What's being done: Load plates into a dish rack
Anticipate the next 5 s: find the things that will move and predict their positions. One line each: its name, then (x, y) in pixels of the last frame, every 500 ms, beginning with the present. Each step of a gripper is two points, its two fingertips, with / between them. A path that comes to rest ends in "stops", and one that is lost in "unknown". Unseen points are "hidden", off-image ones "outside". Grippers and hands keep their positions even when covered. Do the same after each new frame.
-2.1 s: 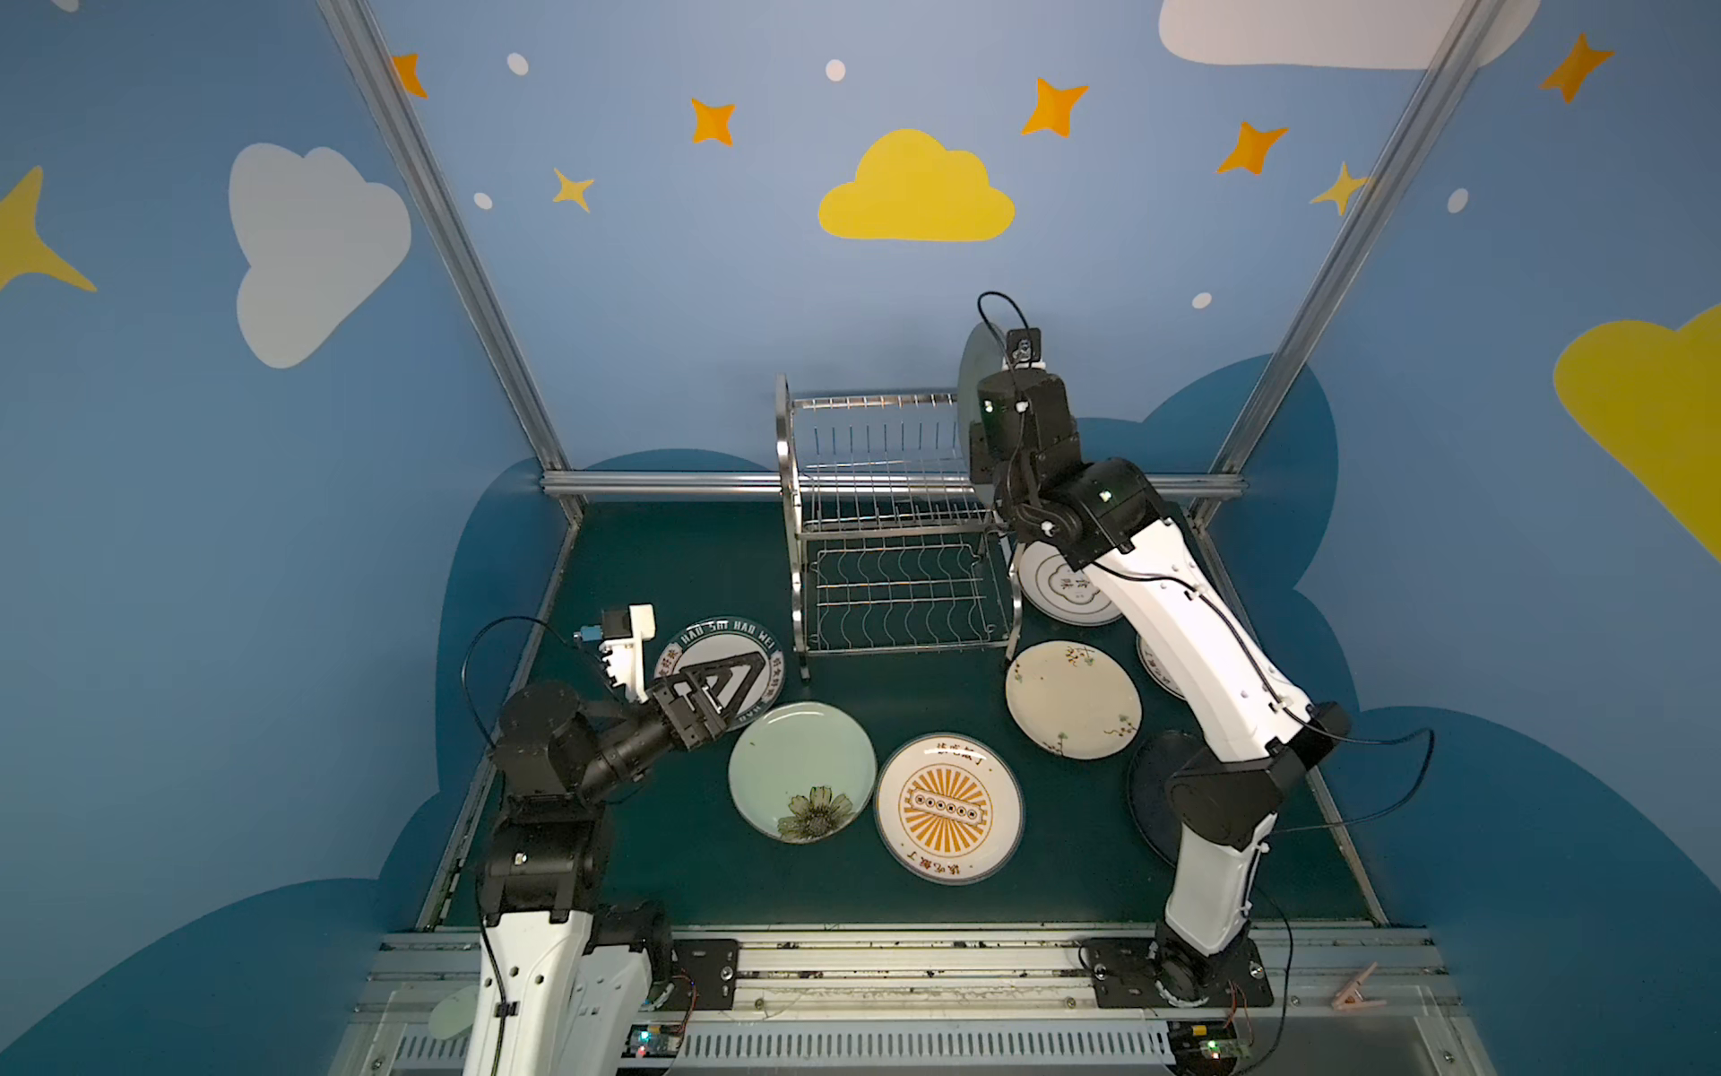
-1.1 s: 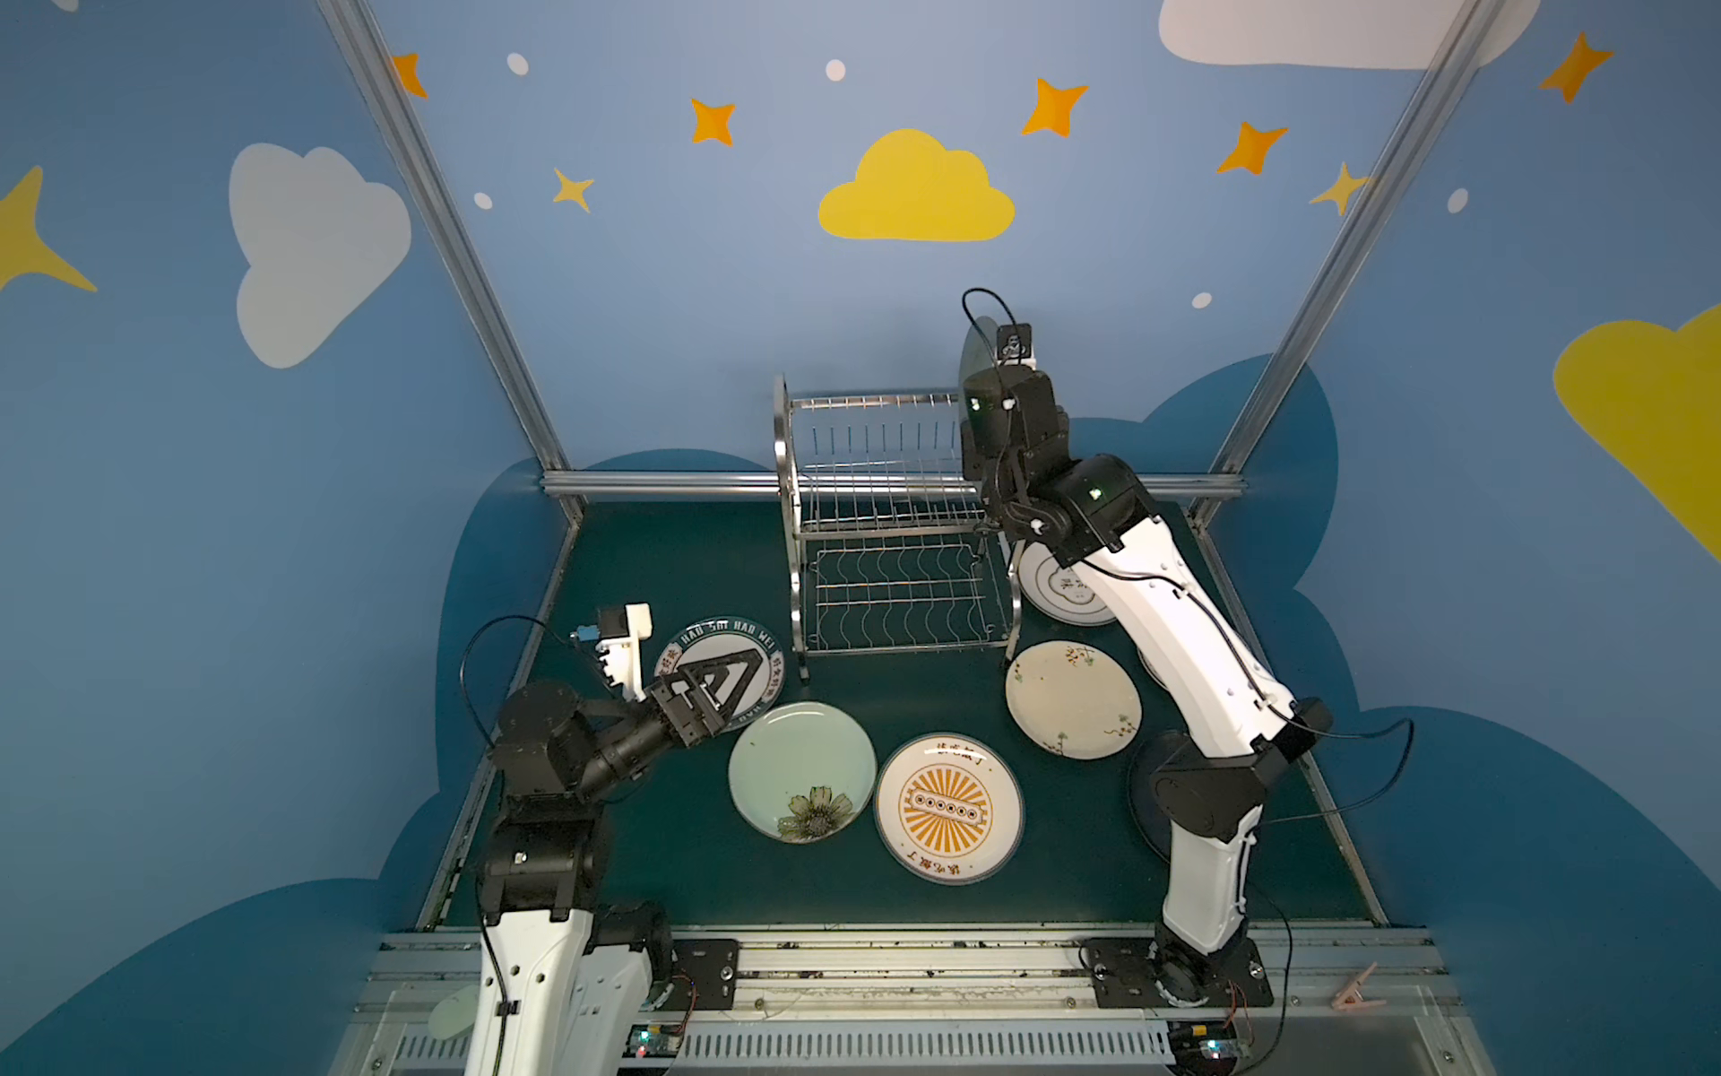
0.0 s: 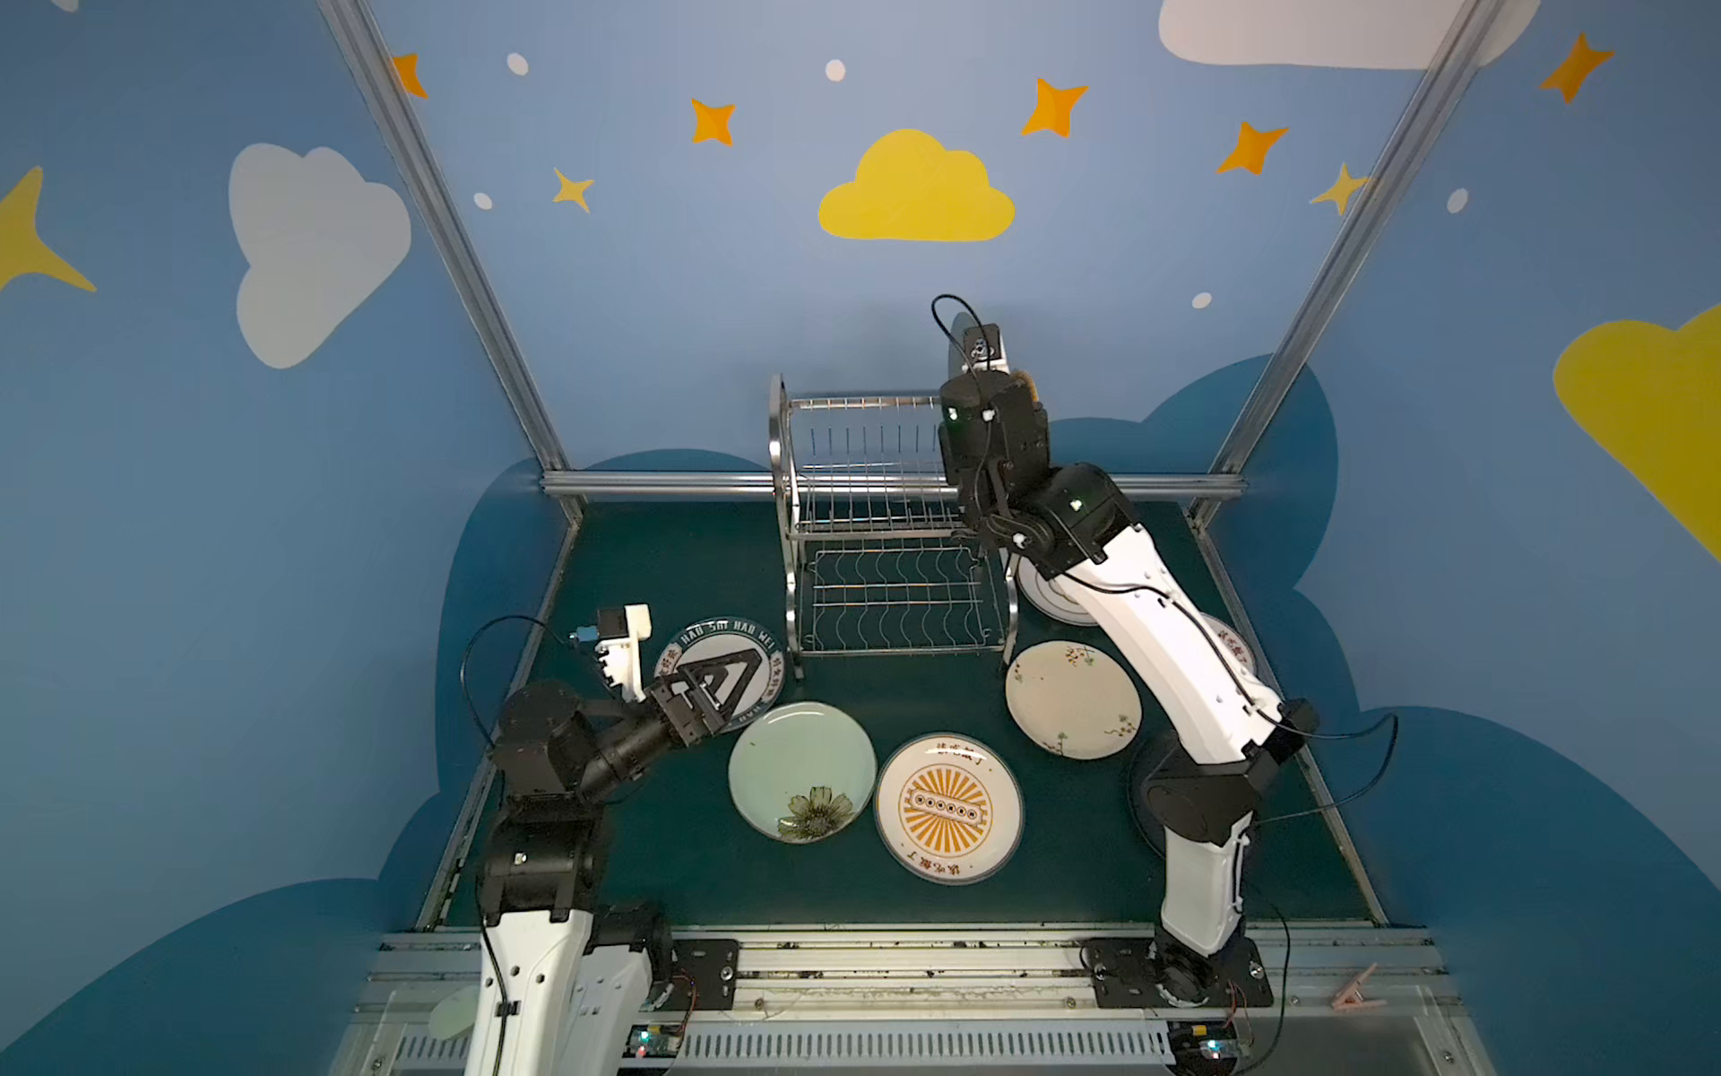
grey-green plate: (976, 401) (976, 397) (992, 400) (996, 409) (998, 415) stops
robot's left gripper: (725, 661)/(759, 658) (725, 661)/(759, 657) (724, 661)/(759, 657) (724, 661)/(758, 656) (724, 661)/(758, 656) (724, 661)/(758, 657) (724, 661)/(758, 657) (724, 661)/(758, 657) (720, 663)/(756, 656) (707, 669)/(747, 652) (675, 729)/(714, 680)
robot's right gripper: (996, 409)/(998, 408) (990, 395)/(991, 395) (1008, 399)/(1009, 399) (1008, 408)/(1009, 408) (1007, 412)/(1008, 412) (1010, 412)/(1011, 412) (1008, 416)/(1025, 417) (987, 416)/(1034, 418) (989, 409)/(1058, 413) (1011, 466)/(1090, 462) (1016, 611)/(1081, 594)

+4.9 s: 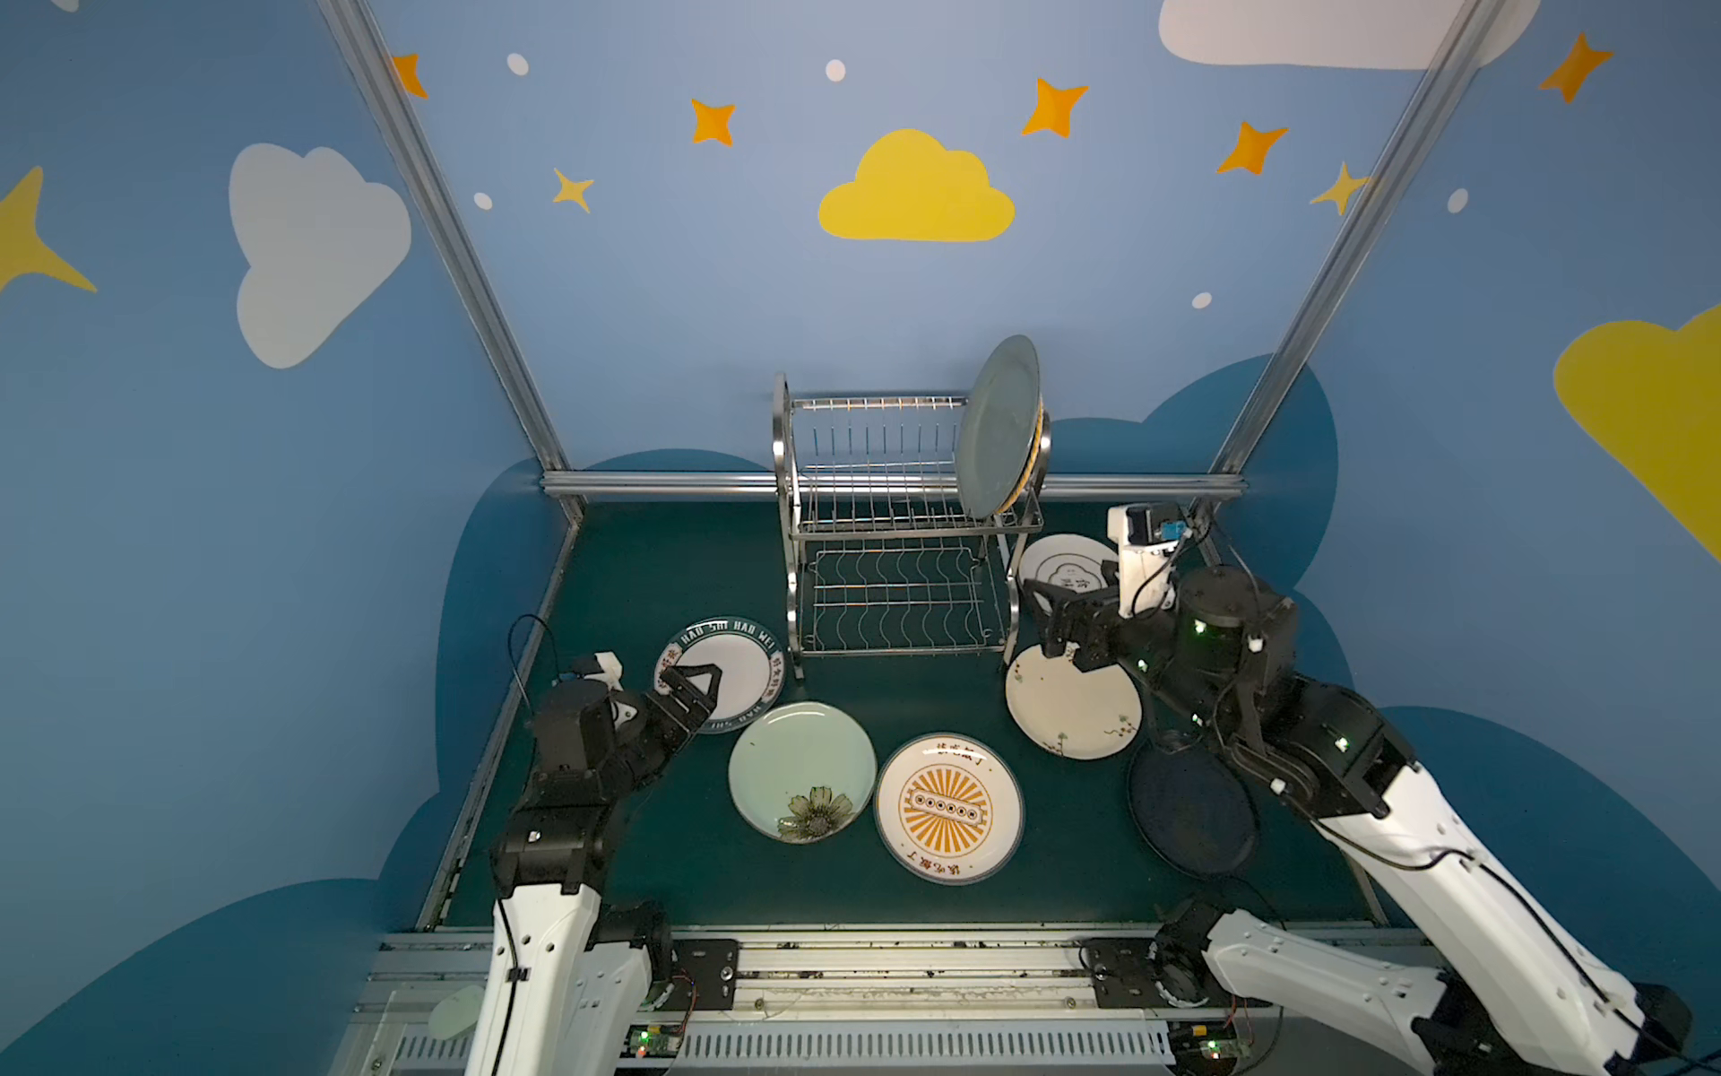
white plate with dark green lettered rim: (718, 675) (718, 675) (718, 675) (719, 672) (717, 663) (689, 666) (670, 662) (772, 662) (836, 689) (858, 686) (862, 692)
robot's left gripper: (678, 714)/(719, 671) (671, 765)/(689, 719) (681, 739)/(686, 718) (690, 717)/(693, 703) (694, 701)/(694, 699) (651, 712)/(651, 711) (652, 714)/(652, 712) (730, 712)/(730, 711) (786, 721)/(787, 720) (802, 716)/(803, 715) (805, 716)/(805, 715)
robot's right gripper: (1026, 583)/(1096, 568) (975, 677)/(1028, 656) (958, 688)/(1007, 670) (959, 692)/(1008, 676) (960, 694)/(1009, 680) (931, 701)/(972, 690) (911, 698)/(950, 694) (907, 691)/(943, 696) (914, 682)/(942, 692) (920, 684)/(934, 691) (921, 694)/(925, 695)

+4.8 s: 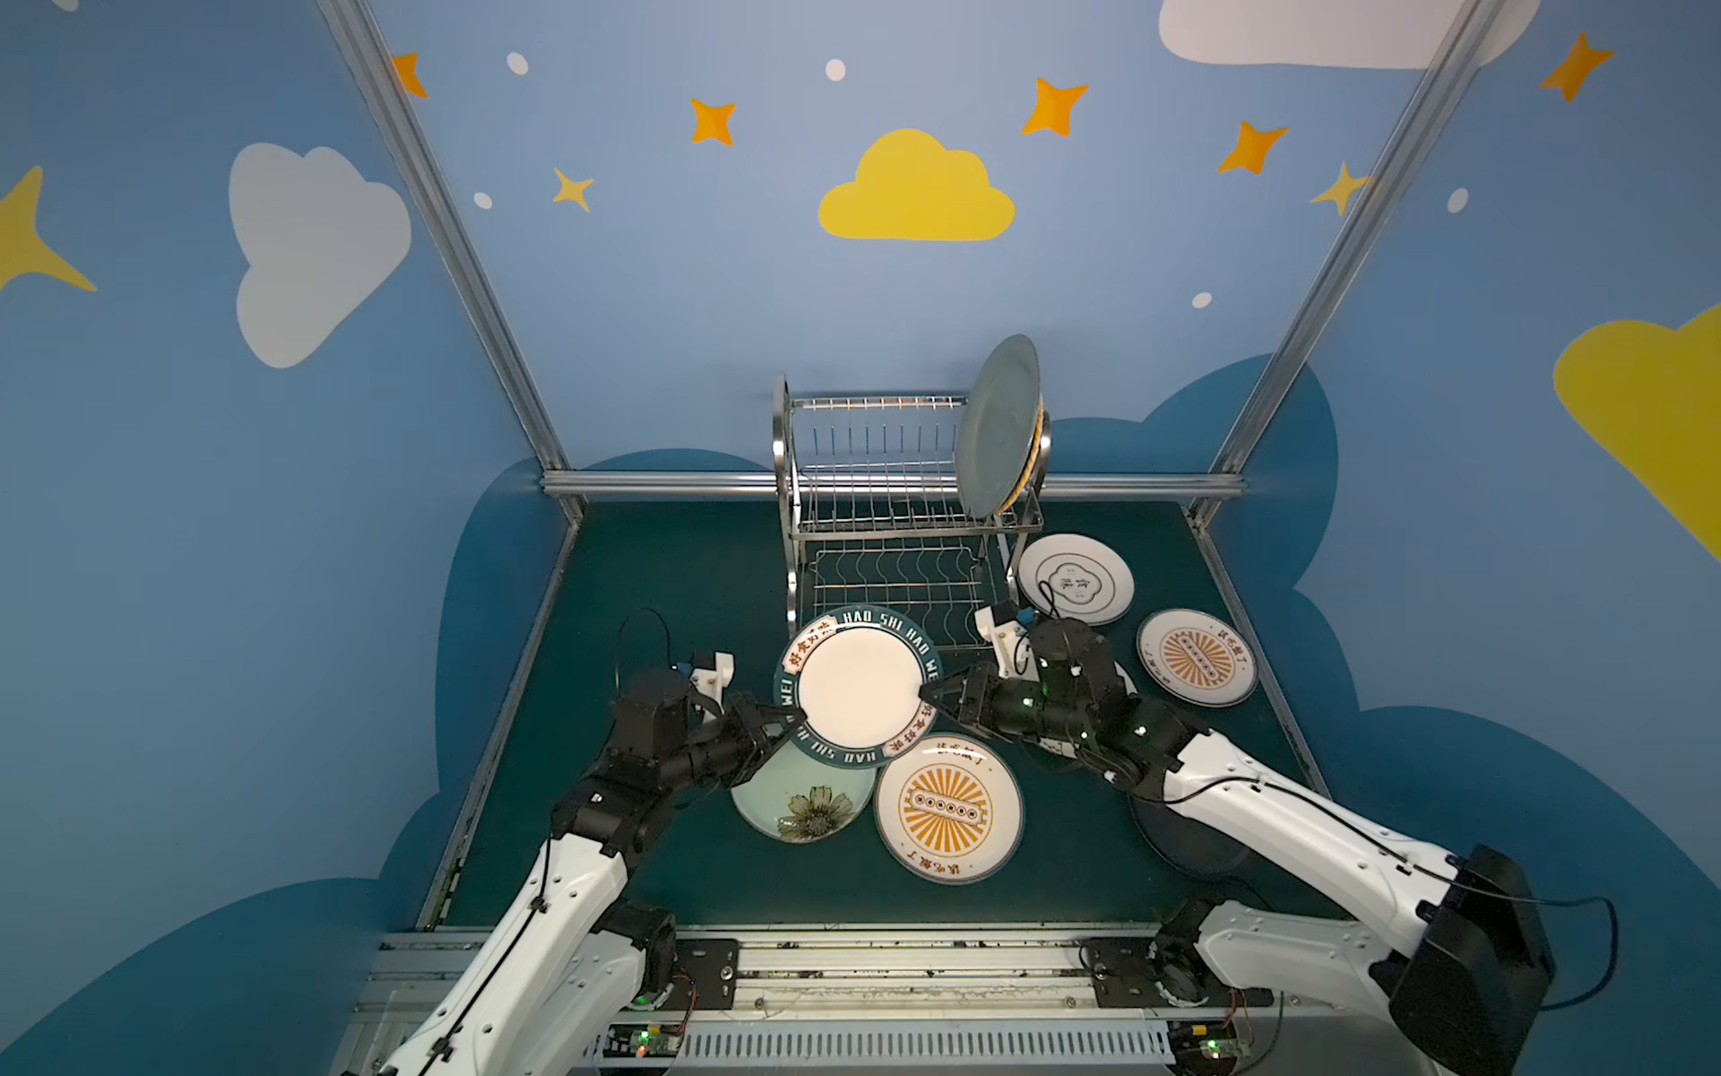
white plate with dark green lettered rim: (858, 689) (867, 696) (920, 690) (968, 656) (964, 583) (957, 477) (959, 383) (956, 381) (955, 387) (965, 420) (965, 428)
robot's left gripper: (804, 716)/(805, 715) (804, 716)/(807, 713) (764, 714)/(803, 685) (731, 696)/(780, 678) (732, 701)/(780, 691) (727, 692)/(774, 688) (722, 690)/(768, 683) stops
robot's right gripper: (921, 691)/(927, 694) (923, 699)/(924, 699) (982, 709)/(983, 709) (1044, 682)/(1044, 683) (1039, 615)/(1039, 615) (1024, 483)/(1025, 483) (1002, 404)/(1003, 404) (976, 387)/(976, 387) (987, 395)/(987, 395) (992, 423)/(993, 423) (992, 437)/(993, 437)

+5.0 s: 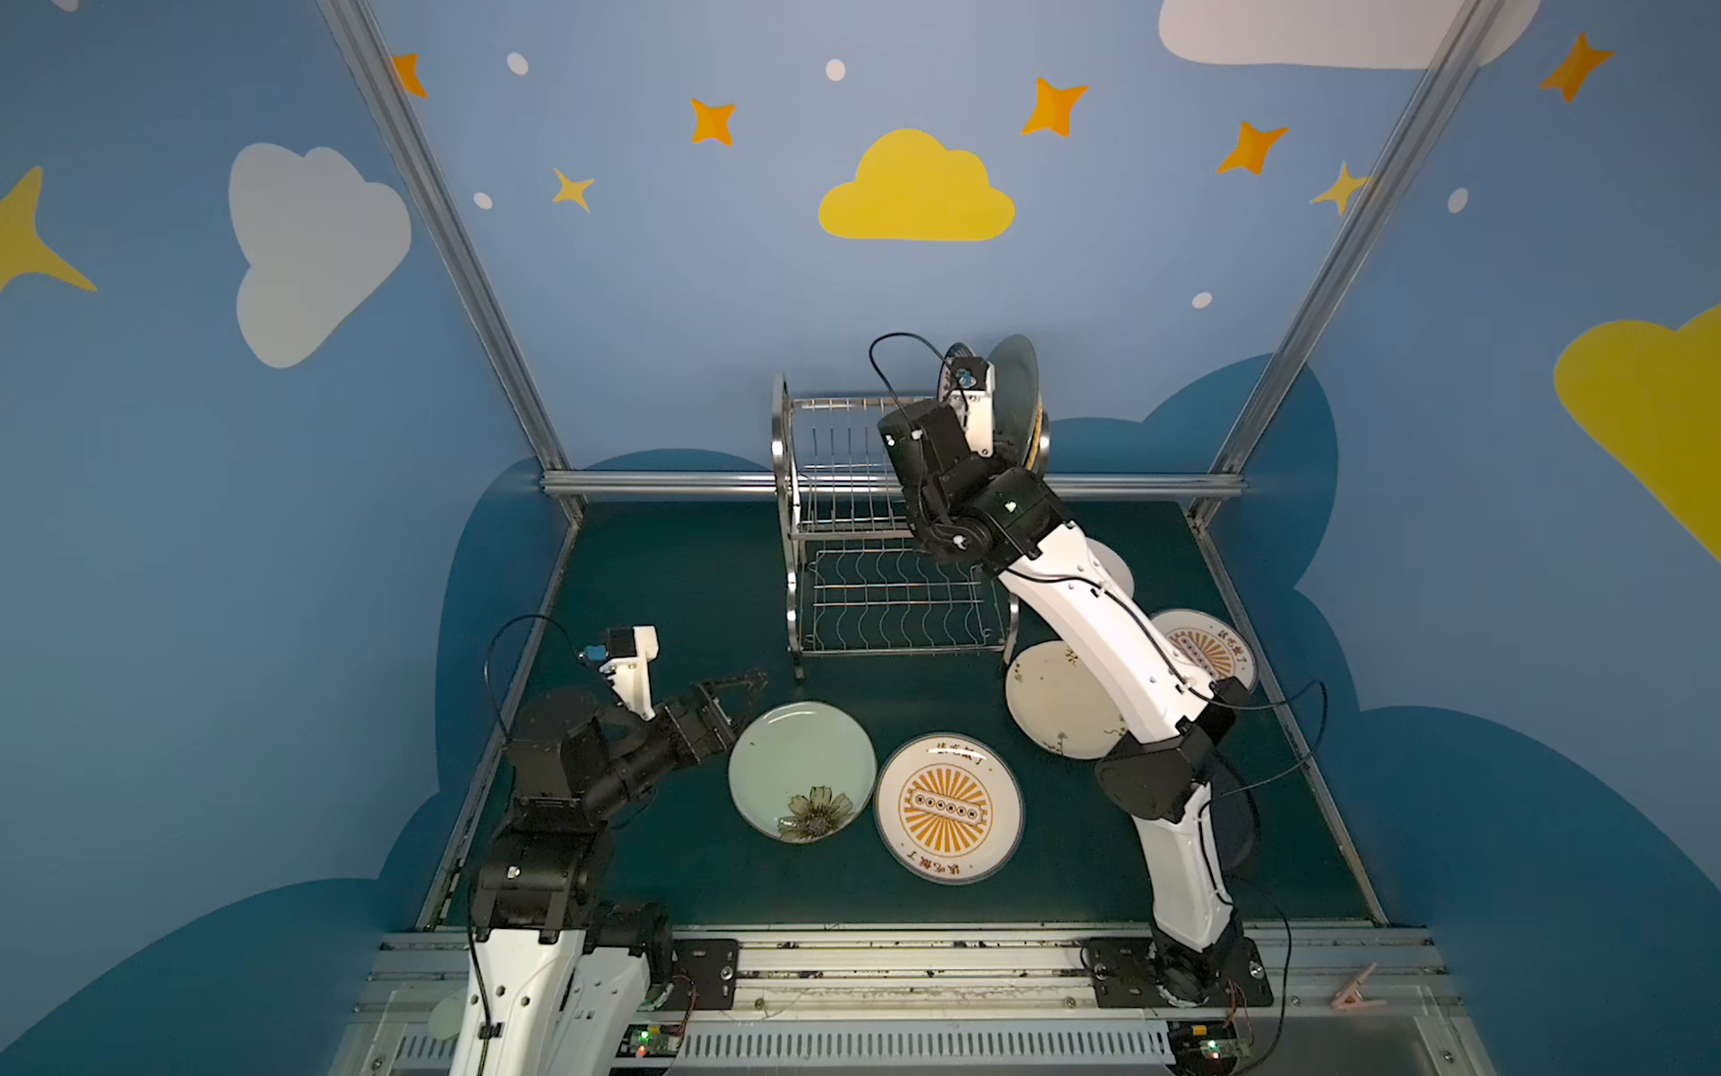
robot's left gripper: (718, 688)/(763, 679) (717, 688)/(762, 678) (717, 688)/(762, 678) (716, 687)/(761, 677) (716, 687)/(761, 677) (716, 687)/(761, 676) (715, 688)/(760, 674) (719, 765)/(755, 722) (723, 810)/(754, 763) (733, 807)/(751, 781) (742, 799)/(754, 782)
robot's right gripper: (992, 437)/(993, 437) (991, 444)/(991, 444) (968, 447)/(979, 448) (958, 449)/(978, 451) (950, 458)/(989, 457) (933, 454)/(999, 450) (936, 445)/(1010, 439) (959, 526)/(1034, 511) (977, 633)/(1041, 611) (961, 688)/(1018, 669) (951, 699)/(1006, 682)

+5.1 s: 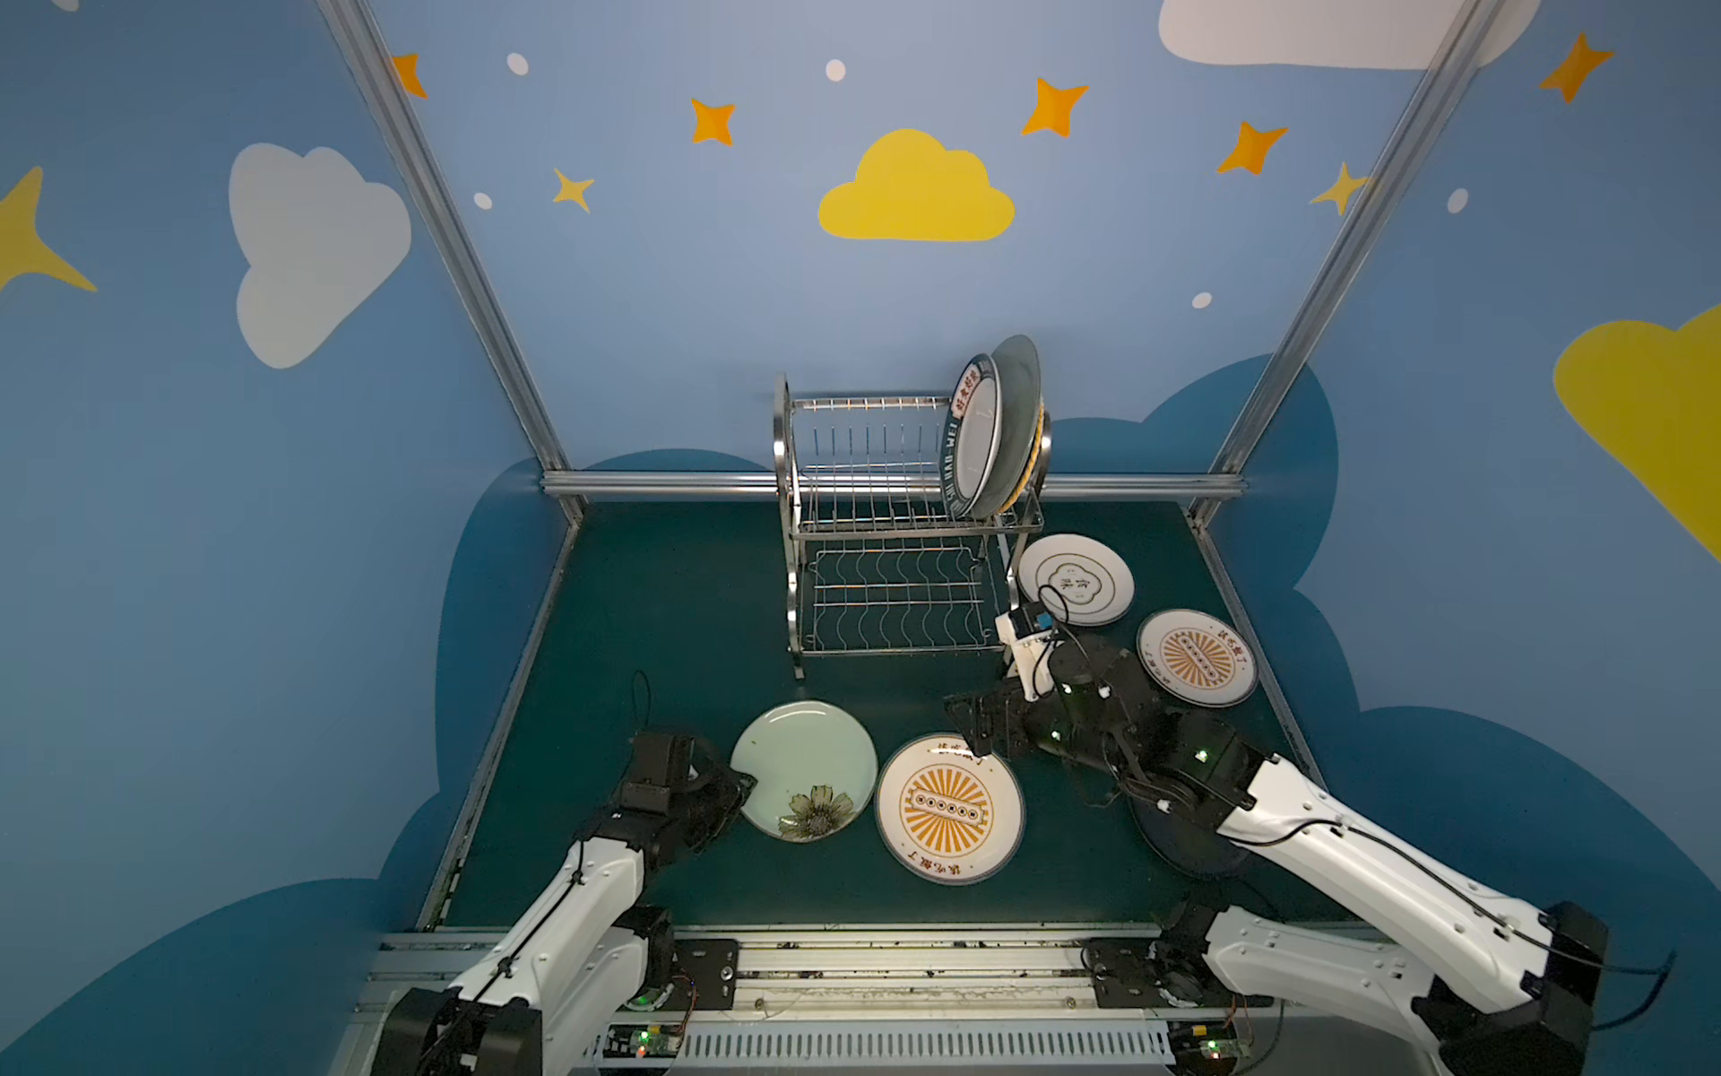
pale green flower plate: (804, 772) (813, 760) (798, 747) (808, 736) (858, 711) (894, 697) (898, 694) (898, 696) (926, 707) (942, 694) (916, 612)
robot's left gripper: (744, 796)/(756, 781) (755, 787)/(760, 781) (751, 777)/(752, 775) (758, 771)/(759, 770) (800, 733)/(801, 732) (837, 721)/(838, 720) (840, 718)/(841, 717) (842, 718)/(842, 717) (841, 718)/(842, 716) (798, 697)/(832, 665) (742, 691)/(789, 672)
robot's right gripper: (948, 701)/(1003, 684) (948, 701)/(1002, 688) (952, 698)/(1006, 690) (965, 690)/(1017, 694) (950, 688)/(993, 702) (943, 701)/(962, 714) (957, 704)/(964, 711) (954, 712)/(961, 717) (958, 707)/(958, 708) (1009, 721)/(1010, 722) (996, 637)/(997, 638)

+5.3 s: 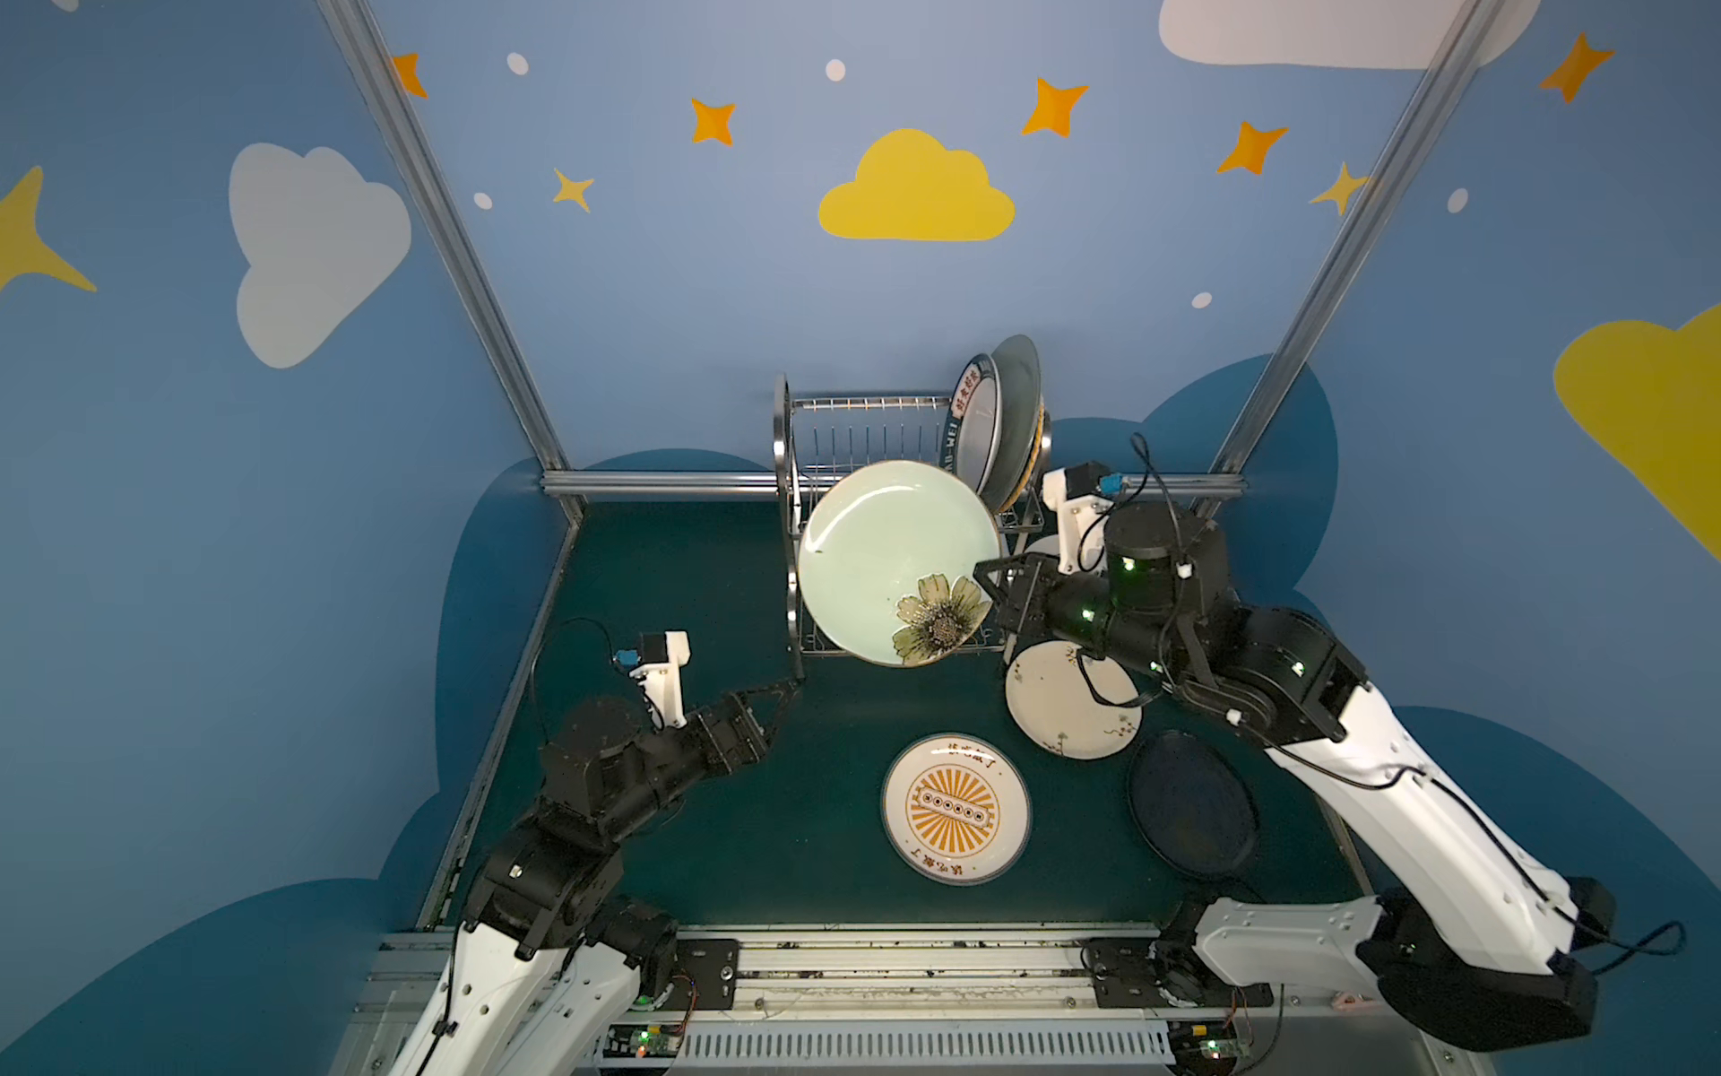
pale green flower plate: (901, 562) (918, 496) (940, 437) (948, 405) (938, 404) (928, 409) (925, 415) (934, 422) (941, 427) (948, 431) (952, 436)
robot's right gripper: (979, 564)/(980, 564) (981, 444)/(982, 444) (989, 404)/(990, 404) (981, 378)/(982, 378) (980, 370)/(980, 370) (967, 378)/(968, 378) (955, 382)/(955, 382) (955, 387)/(955, 387) (946, 391)/(972, 384) (925, 393)/(995, 375) (1009, 418)/(1098, 403)

